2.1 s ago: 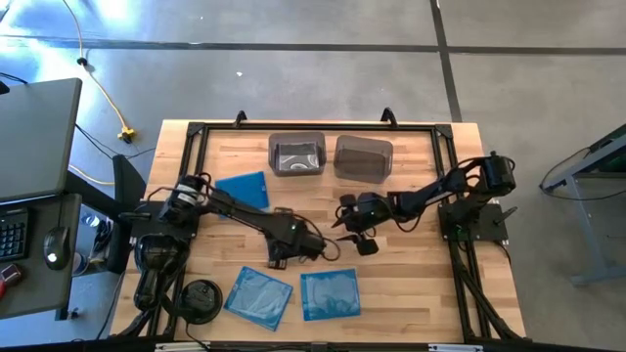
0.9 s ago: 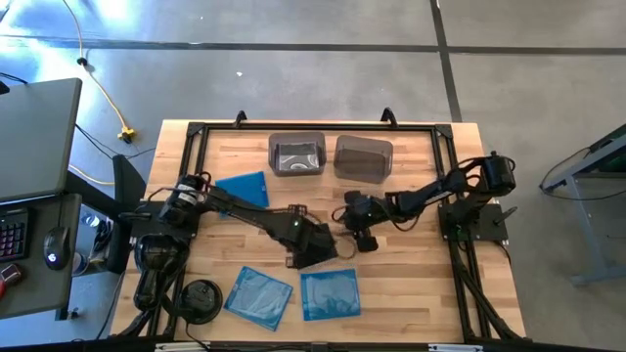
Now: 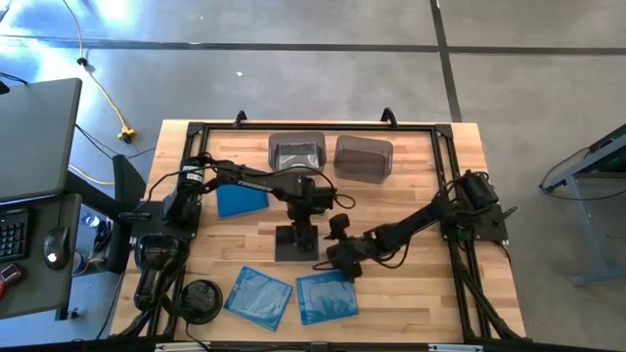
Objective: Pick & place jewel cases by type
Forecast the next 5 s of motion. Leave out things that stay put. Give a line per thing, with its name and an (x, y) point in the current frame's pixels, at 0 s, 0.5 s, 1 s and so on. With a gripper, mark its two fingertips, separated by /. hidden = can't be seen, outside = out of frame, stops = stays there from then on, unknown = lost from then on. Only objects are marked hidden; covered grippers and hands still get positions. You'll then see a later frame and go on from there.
robot's left gripper: (300, 218)/(302, 224) (302, 215)/(303, 221) (302, 224)/(303, 230) (289, 223)/(289, 229) (285, 209)/(288, 215) (286, 208)/(289, 213) (289, 214)/(292, 218) (294, 218)/(297, 223) (293, 209)/(297, 215) (292, 220)/(296, 227) (294, 227)/(298, 233)
robot's right gripper: (327, 252)/(324, 240) (315, 259)/(312, 246) (315, 250)/(314, 238) (320, 240)/(319, 228) (328, 252)/(325, 240) (319, 262)/(316, 249) (319, 259)/(316, 247) (320, 257)/(316, 245) (320, 257)/(316, 245) (316, 252)/(313, 241) (315, 247)/(312, 236)

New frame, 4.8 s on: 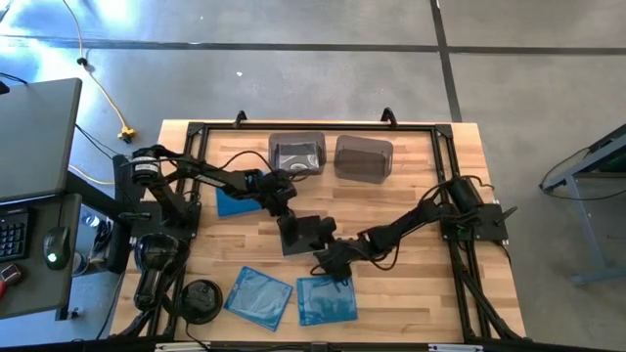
black jewel case: (302, 236) (305, 233) (308, 229) (298, 198) (287, 166) (287, 163) (287, 163) (286, 163) (286, 163) (291, 160) (295, 158)
robot's left gripper: (293, 224)/(297, 231) (296, 228)/(299, 234) (302, 220)/(305, 227) (307, 195)/(310, 204) (301, 160)/(306, 170) (293, 145)/(299, 154) (276, 131)/(283, 141) (259, 131)/(266, 141) (257, 132)/(264, 142) stops
robot's right gripper: (314, 249)/(311, 239) (317, 244)/(313, 234) (319, 240)/(316, 230) (314, 218)/(312, 208) (304, 171)/(306, 162) (305, 164)/(307, 154) (289, 222)/(288, 210) (281, 218)/(278, 207) (272, 201)/(272, 194) (278, 179)/(278, 178) (282, 171)/(282, 171)

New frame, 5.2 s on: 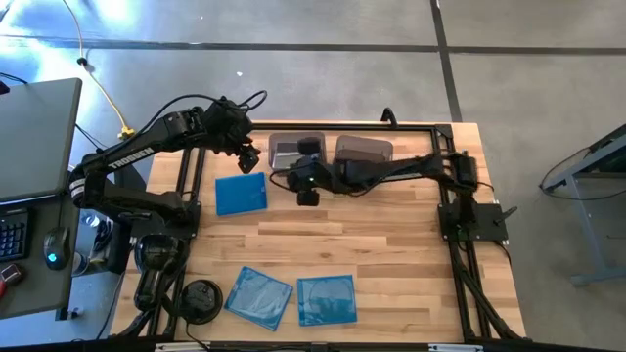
blue disc case: (327, 300) (327, 300) (327, 300) (327, 300) (328, 287) (330, 265) (331, 256) (329, 250) (327, 240) stops
robot's left gripper: (252, 141)/(259, 150) (263, 187)/(268, 196) (290, 214)/(292, 226) (303, 223)/(304, 235) (310, 224)/(310, 237) (309, 214)/(311, 227) (312, 213)/(314, 225) (316, 200)/(318, 211) stops
robot's right gripper: (290, 166)/(290, 166) (323, 182)/(323, 182) (323, 265)/(323, 265) (326, 293)/(326, 293) (333, 291)/(333, 291) (334, 243)/(334, 243) (349, 259)/(349, 259) (342, 257)/(342, 257) (338, 238)/(338, 238) stops

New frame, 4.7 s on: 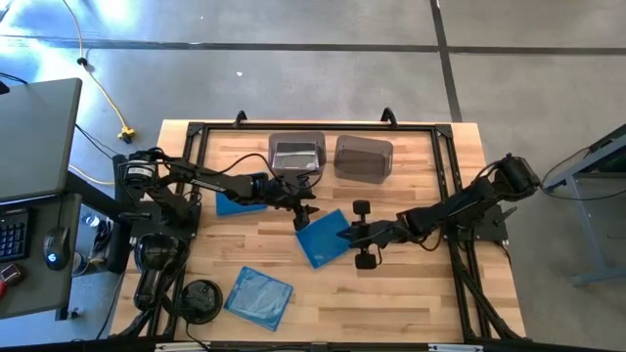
robot's left gripper: (317, 199)/(320, 209) (317, 199)/(320, 209) (317, 199)/(320, 209) (317, 199)/(320, 209) (317, 199)/(320, 209) (317, 199)/(320, 209) (317, 199)/(320, 209) (318, 198)/(321, 209) (317, 202)/(320, 212) (310, 217)/(315, 224) (312, 221)/(318, 227)
robot's right gripper: (336, 236)/(336, 236) (338, 236)/(338, 236) (338, 236)/(338, 236) (339, 236)/(339, 236) (339, 235)/(339, 235) (339, 236)/(339, 234) (340, 248)/(340, 240) (348, 262)/(348, 255) (352, 265)/(351, 255) (346, 258)/(345, 246) (344, 257)/(341, 245)

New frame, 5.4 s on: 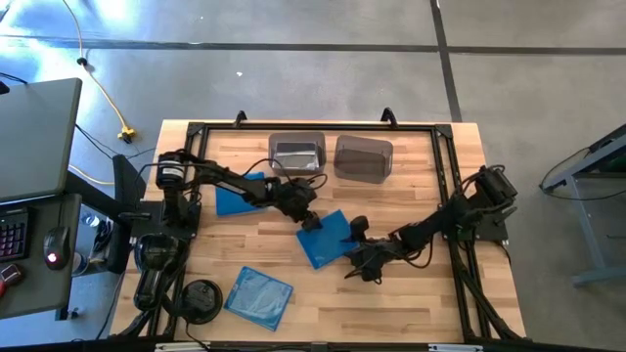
blue disc case: (328, 240) (327, 235) (330, 229) (330, 231) (343, 216) (360, 156) (355, 152) (358, 164) stops
robot's left gripper: (317, 229)/(322, 234) (317, 228)/(321, 236) (324, 231)/(327, 239) (322, 229)/(325, 234) (338, 219)/(338, 221) (351, 157)/(351, 160) (348, 149)/(348, 152) (352, 155)/(352, 162) (356, 168)/(354, 180) (305, 210)/(303, 222) (267, 253)/(265, 264)
robot's right gripper: (342, 249)/(340, 238) (343, 242)/(341, 231) (343, 235)/(343, 224) (346, 241)/(346, 230) (362, 229)/(367, 221) (382, 222)/(390, 211) (385, 221)/(394, 209) (385, 221)/(393, 210) (385, 221)/(393, 209) (371, 236)/(376, 223) (349, 241)/(350, 226)

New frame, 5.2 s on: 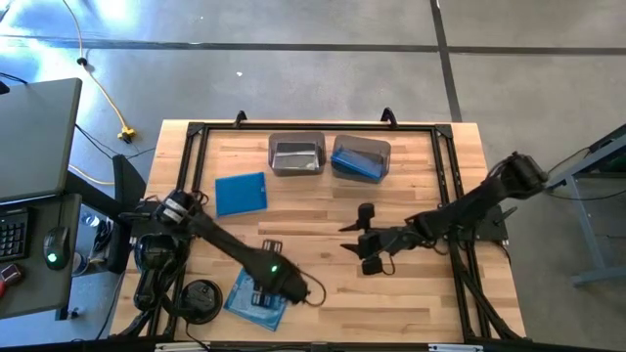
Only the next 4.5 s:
blue disc case: (258, 298) (263, 291) (277, 264) (291, 236) (293, 237) (293, 238) (296, 240) (306, 248) (309, 249) (319, 237)
robot's left gripper: (267, 266)/(264, 278) (282, 276)/(279, 287) (306, 215)/(306, 225) (286, 194)/(287, 203) (277, 209)/(277, 216) (285, 210)/(286, 216) (285, 219)/(287, 224) (288, 244)/(289, 250) stops
robot's right gripper: (341, 245)/(340, 232) (334, 253)/(332, 239) (340, 250)/(339, 238) (342, 234)/(344, 221) (335, 251)/(334, 237) (313, 266)/(310, 254) (306, 258)/(305, 246) (315, 245)/(313, 235) (315, 245)/(313, 238) (319, 242)/(318, 241)

